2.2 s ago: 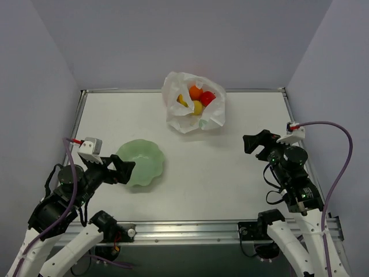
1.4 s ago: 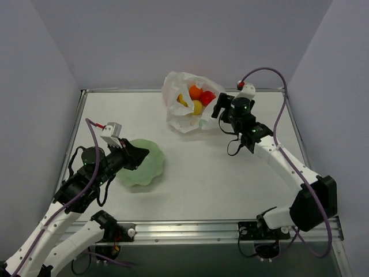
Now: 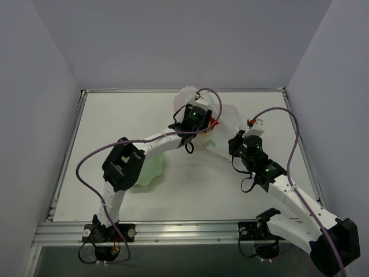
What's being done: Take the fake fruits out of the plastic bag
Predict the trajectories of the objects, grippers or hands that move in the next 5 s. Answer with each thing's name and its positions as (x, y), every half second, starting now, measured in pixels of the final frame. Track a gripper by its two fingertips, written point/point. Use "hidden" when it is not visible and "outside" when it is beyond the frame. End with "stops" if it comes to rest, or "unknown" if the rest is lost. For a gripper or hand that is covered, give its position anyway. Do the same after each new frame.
round yellow pear: hidden hidden hidden hidden (195, 124) (164, 129) hidden hidden hidden (131, 168) hidden
round orange: hidden hidden hidden hidden (209, 112) (208, 111) (209, 113) (208, 113) (208, 116) (208, 118) (209, 120)
left gripper: (189, 108)/(211, 114) (194, 109)/(218, 122) (199, 114)/(216, 122) (197, 117)/(212, 124) (186, 121)/(199, 127) (150, 133)/(164, 140) (126, 162)/(143, 166) (128, 161)/(146, 166) (165, 140)/(180, 143) (192, 118)/(209, 121) (186, 109)/(210, 115)
right gripper: (232, 144)/(234, 144) (232, 147)/(235, 146) (231, 146)/(234, 145) (230, 139)/(232, 139) (230, 132)/(232, 131) (232, 129)/(235, 128) (232, 131)/(234, 130) (233, 133)/(235, 132) (233, 137)/(235, 137) (232, 142)/(234, 141) (230, 143)/(233, 142)

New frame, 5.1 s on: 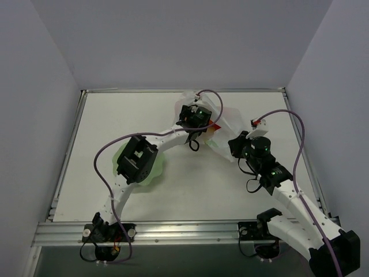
white plastic bag: (209, 125) (209, 126) (209, 124) (208, 120) (205, 119) (206, 124) (208, 128) (210, 129) (212, 129) (211, 127) (209, 127)
long yellow mango: hidden hidden hidden hidden (162, 136) (145, 154) hidden (150, 163) stops
left gripper: (184, 107)/(210, 114) (191, 108)/(212, 115) (191, 108)/(207, 112) (188, 116)/(200, 123) (154, 136)/(166, 146) (135, 151)/(149, 157) (162, 140)/(182, 146) (185, 122)/(210, 130) (184, 109)/(211, 117) (183, 105)/(210, 114) (183, 107)/(208, 115)
right gripper: (230, 143)/(232, 143) (227, 144)/(229, 143) (226, 142)/(228, 141) (225, 137)/(228, 136) (228, 132)/(231, 132) (232, 138)/(235, 137) (234, 144)/(236, 144) (233, 145)/(235, 145) (230, 145)/(233, 145) (227, 144)/(230, 144) (226, 143)/(228, 142)

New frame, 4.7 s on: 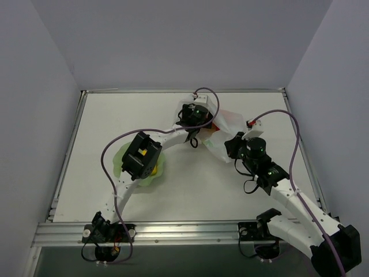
white plastic bag: (210, 127) (208, 126) (204, 120) (202, 121) (205, 130) (206, 132) (208, 134) (209, 135) (212, 138) stops
pink-orange peach: hidden hidden (202, 120) (163, 138) hidden hidden hidden (135, 151) stops
red apple: (219, 124) hidden hidden (216, 120) (220, 128) (220, 130) (220, 130) (220, 132) (225, 135) hidden (224, 129)
round orange: (211, 122) (211, 123) hidden (206, 116) (208, 121) (208, 123) (208, 123) hidden hidden (213, 131) hidden
left gripper: (184, 106)/(210, 114) (183, 109)/(207, 116) (191, 119)/(206, 122) (149, 136)/(166, 138) (119, 147)/(144, 145) (114, 145)/(145, 141) (123, 141)/(154, 139) (183, 126)/(210, 130) (203, 122)/(231, 134) (213, 127)/(236, 138) (215, 126)/(233, 134)
right gripper: (226, 144)/(228, 143) (225, 142)/(228, 141) (225, 132)/(227, 131) (230, 130)/(233, 130) (234, 140)/(236, 140) (234, 143)/(236, 143) (235, 146)/(238, 145) (235, 149)/(237, 149) (238, 153)/(241, 153) (236, 153)/(238, 152) (236, 148)/(238, 148)

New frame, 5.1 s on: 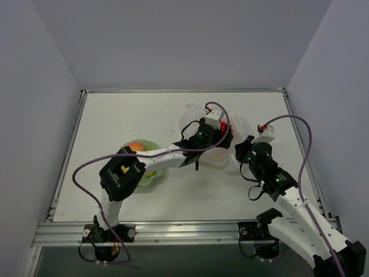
white plastic bag: (214, 137) (213, 134) (213, 134) (213, 134) (213, 134) (213, 135) (214, 136) (215, 136) (219, 135) (217, 134) (208, 131)
red apple: (224, 129) (194, 145) (140, 158) hidden hidden (143, 174) (143, 174) hidden (143, 174) hidden (143, 174)
round orange: hidden (216, 124) (216, 124) (216, 124) (216, 124) (216, 125) (216, 125) hidden hidden hidden (208, 134)
left gripper: (215, 125)/(232, 132) (185, 142)/(200, 147) (129, 158)/(148, 159) (128, 170)/(149, 172) (126, 170)/(154, 172) (147, 149)/(178, 153) (183, 127)/(214, 133) (203, 121)/(232, 129) (205, 116)/(228, 128) (203, 120)/(222, 129) (198, 129)/(211, 134)
right gripper: (236, 147)/(239, 147) (235, 140)/(237, 140) (235, 139)/(238, 138) (235, 139)/(238, 138) (237, 139)/(239, 138) (237, 140)/(240, 140) (238, 143)/(240, 142) (237, 146)/(239, 145) (233, 149)/(236, 149) (232, 150)/(235, 149) (235, 145)/(237, 145)

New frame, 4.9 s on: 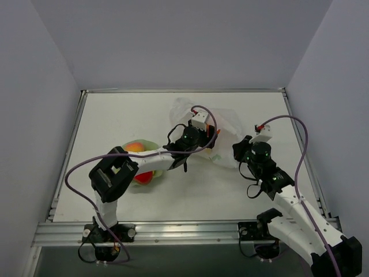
white plastic bag: (209, 132) (205, 126) (207, 127) (208, 128) (208, 128) (209, 129) (209, 129) (210, 132) (212, 140) (209, 143) (206, 143)
round orange: (212, 132) (184, 147) (123, 154) hidden hidden hidden (122, 156) (122, 156) (122, 156) (122, 156) hidden
left gripper: (201, 126)/(215, 130) (173, 147)/(186, 154) (113, 153)/(127, 153) (113, 156)/(130, 159) (113, 155)/(133, 158) (108, 153)/(133, 152) (109, 146)/(133, 140) (174, 126)/(191, 130) (184, 125)/(206, 132) (177, 117)/(208, 125) (169, 120)/(199, 123)
right gripper: (234, 147)/(236, 146) (237, 137)/(239, 136) (238, 136)/(241, 136) (239, 139)/(241, 138) (239, 140)/(241, 139) (239, 140)/(241, 139) (238, 141)/(240, 140) (235, 142)/(238, 142) (229, 151)/(232, 150) (233, 156)/(236, 155) (233, 159)/(235, 158)

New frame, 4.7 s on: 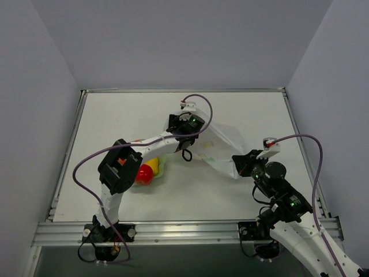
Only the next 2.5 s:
white plastic bag: (207, 144) (205, 143) (221, 133) (228, 136) stops
left gripper: (171, 115)/(203, 121) (167, 123)/(196, 125) (160, 88)/(186, 85) (139, 122)/(163, 127) (124, 138)/(146, 146) (90, 146)/(113, 149)
right gripper: (232, 157)/(235, 156) (233, 160)/(236, 159) (242, 129)/(244, 128) (236, 148)/(248, 140) (243, 133)/(262, 126) (272, 121)/(294, 121)

